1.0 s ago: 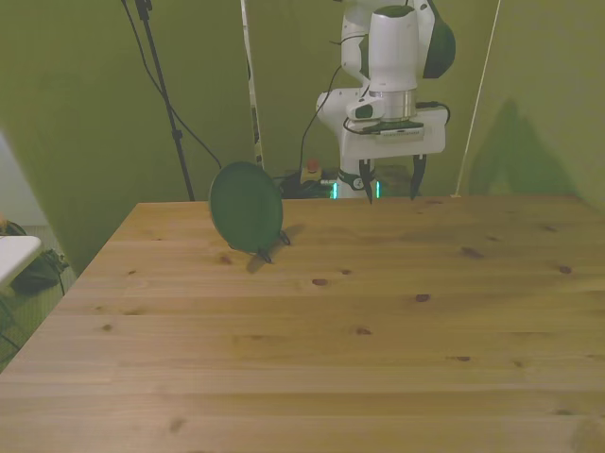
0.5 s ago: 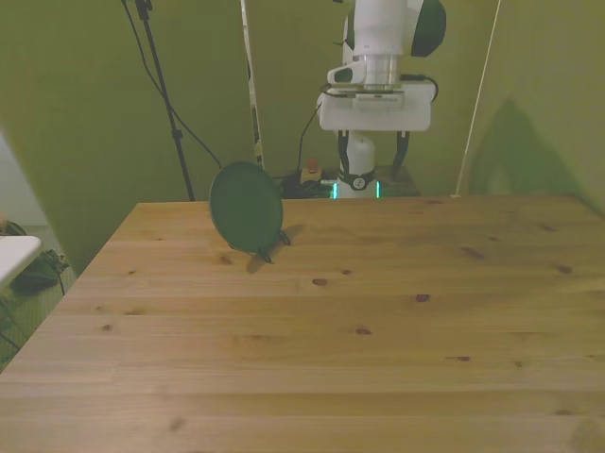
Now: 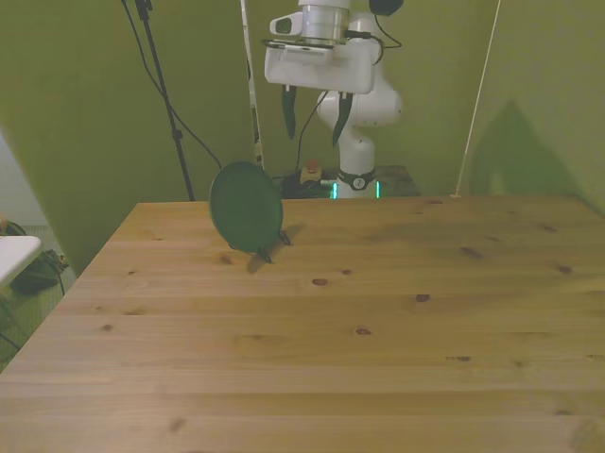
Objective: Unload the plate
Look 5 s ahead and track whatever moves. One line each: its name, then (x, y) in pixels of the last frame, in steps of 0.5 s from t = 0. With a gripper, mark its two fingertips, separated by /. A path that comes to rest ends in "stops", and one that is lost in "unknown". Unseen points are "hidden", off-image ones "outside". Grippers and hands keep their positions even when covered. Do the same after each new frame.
gripper: (287, 133)/(325, 140) (251, 134)/(286, 145) (228, 124)/(263, 141) (227, 137)/(263, 156) (234, 144)/(270, 163) (198, 141)/(232, 163) (200, 154)/(233, 175) (196, 163)/(228, 183) (202, 172)/(226, 186) (210, 179)/(222, 187) (214, 180)/(214, 180)

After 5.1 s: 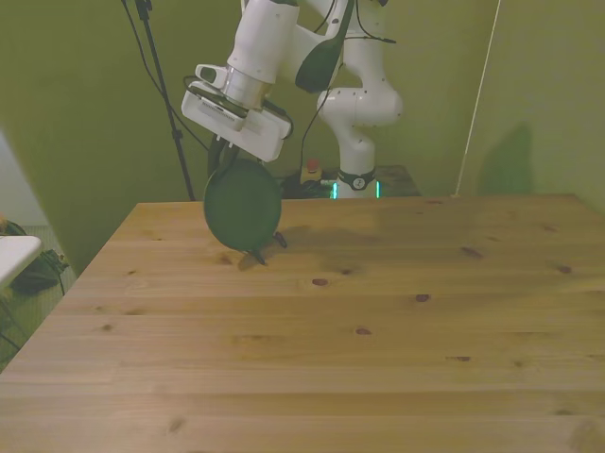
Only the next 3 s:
green plate: (242, 205) (234, 189) (229, 204) (231, 253) (237, 310) (241, 343) (242, 341)
gripper: (213, 179)/(213, 179) (201, 160)/(201, 160) (194, 165)/(194, 165) (206, 235)/(206, 235) (189, 282)/(190, 282) (194, 298)/(194, 298) (236, 261)/(236, 261)

